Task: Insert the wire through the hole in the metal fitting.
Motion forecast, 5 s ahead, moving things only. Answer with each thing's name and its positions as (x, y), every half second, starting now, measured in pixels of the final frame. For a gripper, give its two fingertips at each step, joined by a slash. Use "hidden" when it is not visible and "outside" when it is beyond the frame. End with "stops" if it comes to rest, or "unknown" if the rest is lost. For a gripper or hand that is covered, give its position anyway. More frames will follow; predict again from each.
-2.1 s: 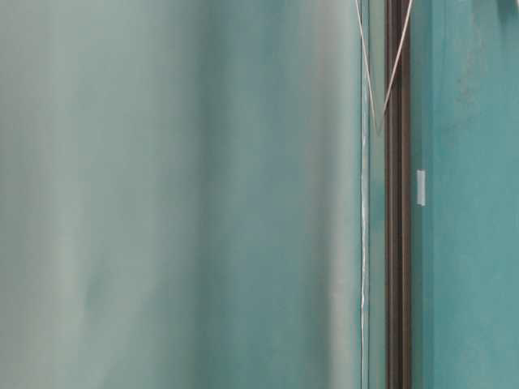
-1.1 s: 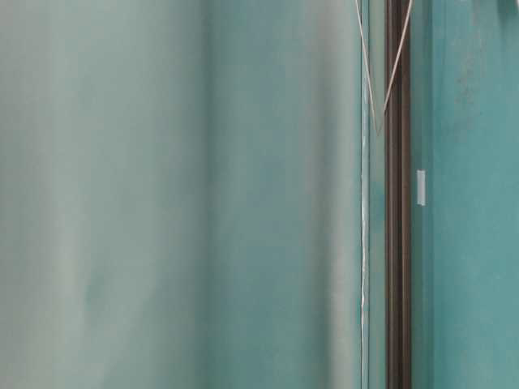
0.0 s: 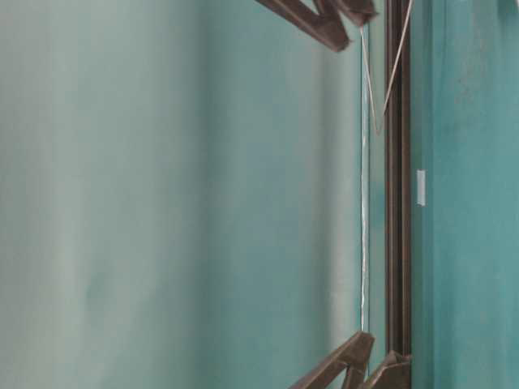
left gripper: (367, 335)/(403, 356) (372, 334)/(408, 355) (377, 333)/(414, 355) (379, 333)/(417, 354) (379, 333)/(417, 354) (379, 333)/(417, 354) (379, 333)/(417, 354) (379, 333)/(417, 354) (379, 333)/(417, 354) (377, 332)/(414, 353) (374, 330)/(411, 351)
right gripper: (343, 47)/(369, 20) (387, 61)/(417, 37) (430, 74)/(466, 54) (467, 81)/(504, 63) (490, 82)/(517, 66) (508, 92)/(517, 75) (514, 96)/(517, 82) (516, 98)/(517, 88) (517, 101)/(517, 94) (484, 96)/(486, 90) (440, 89)/(446, 83)

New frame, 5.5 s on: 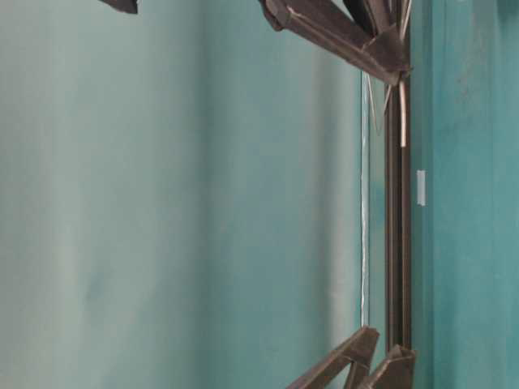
white wire: (403, 77) (416, 62) (421, 47) (445, 33) hidden hidden hidden hidden hidden hidden hidden
left gripper: (371, 329)/(408, 349) (388, 319)/(426, 344) (406, 313)/(448, 344) (451, 313)/(497, 346) (489, 304)/(517, 339) (517, 291)/(517, 325) (517, 288)/(517, 322) stops
right gripper: (397, 83)/(405, 75) (408, 59)/(419, 51) (415, 30)/(428, 22) outside outside outside outside outside outside outside outside

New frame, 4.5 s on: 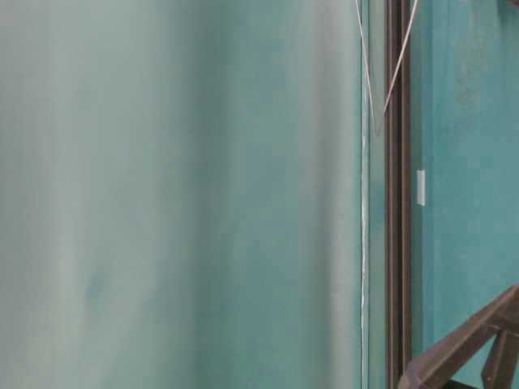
left gripper: (517, 286)/(517, 321) (517, 283)/(517, 318) (517, 280)/(517, 315) (517, 278)/(517, 313) (517, 276)/(517, 311) (517, 276)/(517, 311) (517, 275)/(517, 309) (517, 274)/(517, 309) (517, 271)/(517, 306) (517, 268)/(517, 302) outside

